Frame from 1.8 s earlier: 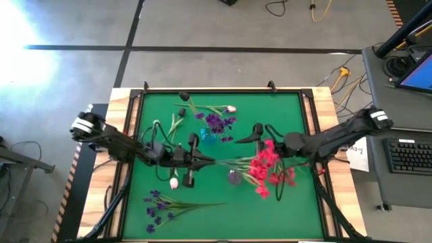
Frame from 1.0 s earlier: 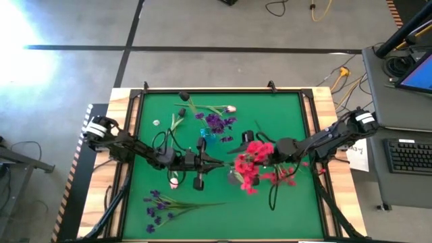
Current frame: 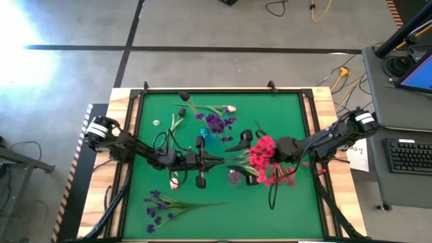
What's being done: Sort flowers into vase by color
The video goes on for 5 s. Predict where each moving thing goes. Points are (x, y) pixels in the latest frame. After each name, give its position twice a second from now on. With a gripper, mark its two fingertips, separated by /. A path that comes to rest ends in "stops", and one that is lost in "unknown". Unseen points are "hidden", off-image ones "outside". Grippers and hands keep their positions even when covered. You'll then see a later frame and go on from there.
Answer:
red flower bunch: (253, 161) (253, 153) (251, 151) (249, 151) (246, 152) (243, 153) stops
robot's left gripper: (224, 160)/(224, 160) (224, 159)/(224, 164) (219, 157)/(219, 170) (211, 154)/(211, 167) (209, 154)/(209, 166) (206, 154)/(206, 166) (202, 155)/(203, 167) (185, 153)/(187, 163) (166, 150)/(170, 159) (162, 145)/(166, 152) (165, 130)/(170, 136)
robot's right gripper: (226, 166)/(224, 152) (222, 161)/(222, 160) (234, 159)/(234, 159) (238, 157)/(238, 157) (233, 163)/(233, 161) (236, 165)/(235, 158) (241, 167)/(240, 157) (250, 164)/(249, 154) (255, 162)/(254, 152) stops

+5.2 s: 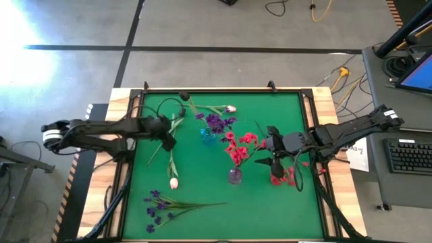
black tulip: (169, 134) (169, 134) (167, 131) (168, 126) (168, 105) (169, 88) (173, 97) (181, 107) (191, 109) (201, 106) (203, 109)
robot's left gripper: (165, 130)/(171, 136) (166, 130)/(172, 137) (167, 131)/(167, 132) (170, 126)/(170, 126) (174, 111)/(174, 111) (169, 92)/(169, 92) (176, 112)/(176, 112) (186, 117)/(186, 117) (201, 115)/(201, 115) (205, 110)/(205, 110) (205, 112)/(205, 112)

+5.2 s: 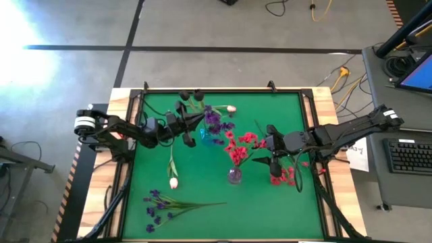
black tulip: (203, 111) (202, 112) (202, 112) (202, 112) (200, 113) (197, 121) stops
robot's left gripper: (205, 114)/(205, 114) (204, 115)/(204, 115) (205, 112)/(205, 112) (204, 115)/(204, 115) (204, 115)/(205, 116) (202, 123)/(203, 130) (196, 128)/(198, 137) (192, 144)/(192, 150) (194, 161)/(195, 164) (196, 168)/(198, 172) (204, 180)/(205, 185)
robot's right gripper: (252, 159)/(252, 149) (252, 159)/(251, 149) (251, 158)/(251, 148) (251, 158)/(251, 148) (251, 158)/(251, 148) (251, 158)/(251, 148) (261, 157)/(263, 149) (280, 156)/(286, 150) (283, 163)/(290, 158) (283, 164)/(290, 159) (280, 166)/(289, 159)

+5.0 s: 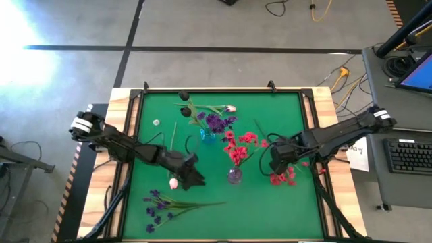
robot's left gripper: (204, 180)/(205, 185) (189, 179)/(192, 186) (176, 190)/(177, 199) (173, 203)/(173, 212) (167, 211)/(167, 221) (165, 213)/(165, 224) (167, 211)/(167, 222) (169, 208)/(168, 219) stops
robot's right gripper: (280, 166)/(289, 159) (279, 164)/(289, 156) (285, 175)/(292, 165) (271, 200)/(273, 189) (255, 220)/(256, 208) (240, 222)/(240, 209) (218, 221)/(217, 208) (199, 219)/(198, 207) (192, 214)/(192, 203) (192, 212)/(192, 199) (192, 213)/(193, 199)

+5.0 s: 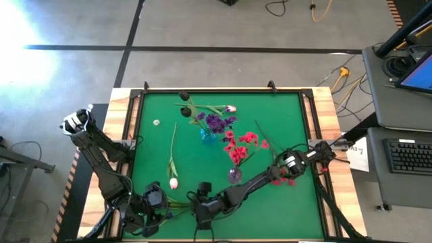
purple flower bunch: (175, 210) (175, 211) (180, 213) (185, 216) (191, 221) (202, 236) (204, 242) (195, 232) (194, 228) (194, 230) (193, 231)
robot's left gripper: (169, 208)/(169, 218) (173, 204)/(174, 215) (178, 199)/(178, 211) (180, 193)/(180, 205) (181, 192)/(181, 205) (181, 189)/(182, 201) (187, 196)/(188, 208) (210, 207)/(210, 221) (214, 212)/(214, 224) (215, 222)/(214, 227) (214, 228)/outside
robot's right gripper: (192, 213)/(193, 199) (193, 209)/(194, 198) (193, 204)/(193, 203) (199, 208)/(199, 208) (213, 217)/(213, 216) (221, 231)/(221, 230) (219, 239)/(218, 239) (212, 227)/(212, 227) (210, 222)/(210, 222) stops

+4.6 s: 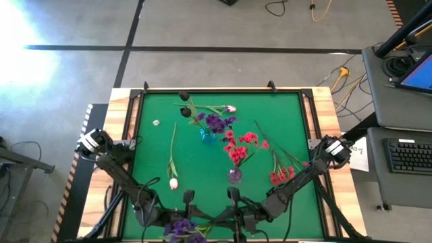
purple flower bunch: (194, 231) (193, 232) (192, 232) (191, 233) (191, 234) (198, 238) (187, 232) (185, 226) (186, 216) (189, 214) (191, 212)
robot's left gripper: (215, 221)/(214, 228) (214, 229)/outside (215, 228)/(211, 242) (215, 222)/(212, 236) (212, 200)/(212, 218) (211, 205)/(208, 226) (212, 214)/(207, 237) (212, 212)/(210, 228) (211, 214)/(211, 215) (205, 206)/(205, 206) (206, 204)/(206, 204)
robot's right gripper: (209, 221)/(209, 220) (208, 220)/(208, 220) (206, 223)/(206, 222) (206, 222)/(205, 222) (208, 228)/(208, 227) (209, 231)/(209, 230) (205, 221)/(205, 220) (204, 220)/(204, 219) (204, 216)/(205, 210) (205, 217)/(207, 203) (197, 215)/(197, 200)

